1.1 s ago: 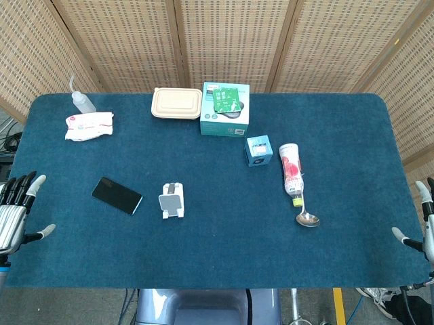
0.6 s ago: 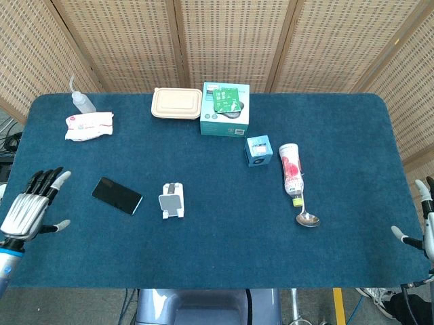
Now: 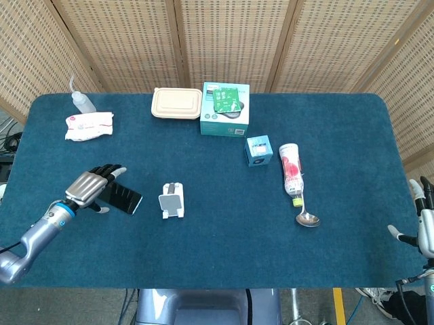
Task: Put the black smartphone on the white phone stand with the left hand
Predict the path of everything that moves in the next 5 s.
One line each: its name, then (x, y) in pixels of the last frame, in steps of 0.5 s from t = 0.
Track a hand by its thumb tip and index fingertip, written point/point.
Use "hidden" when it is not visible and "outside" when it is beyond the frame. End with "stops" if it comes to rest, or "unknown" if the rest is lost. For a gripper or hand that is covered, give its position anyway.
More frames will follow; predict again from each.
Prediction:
black smartphone: (117, 196) (117, 196) (117, 196) (117, 196) (117, 197) (116, 197) (113, 191) (114, 181) (136, 182) (154, 188) (163, 194)
left robot hand: (108, 209)/(125, 169) (113, 210)/(131, 171) (111, 211)/(129, 174) (111, 211)/(128, 179) (110, 210)/(122, 185) (109, 209)/(120, 185) (106, 203)/(118, 179) (107, 192)/(124, 173) (123, 188)/(155, 184) (138, 191)/(176, 194) (146, 195)/(182, 198)
right robot hand: (389, 225)/(410, 180) (389, 225)/(412, 180) (389, 225)/(412, 179) (389, 225)/(412, 179) (389, 226)/(412, 180) (389, 226)/(412, 180) (390, 226)/(414, 180) (393, 226)/(417, 180) (397, 226)/(424, 180) (400, 226)/(429, 180) (401, 227)/(431, 181)

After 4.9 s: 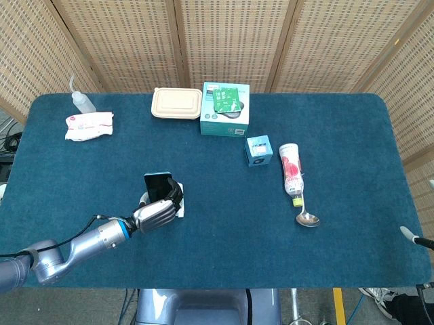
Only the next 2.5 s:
black smartphone: (161, 193) (167, 196) stops
left robot hand: (144, 194)/(180, 197) (151, 196)/(187, 203) (154, 198)/(189, 204) (154, 197)/(201, 198) (132, 194)/(158, 172) (99, 192)/(101, 145)

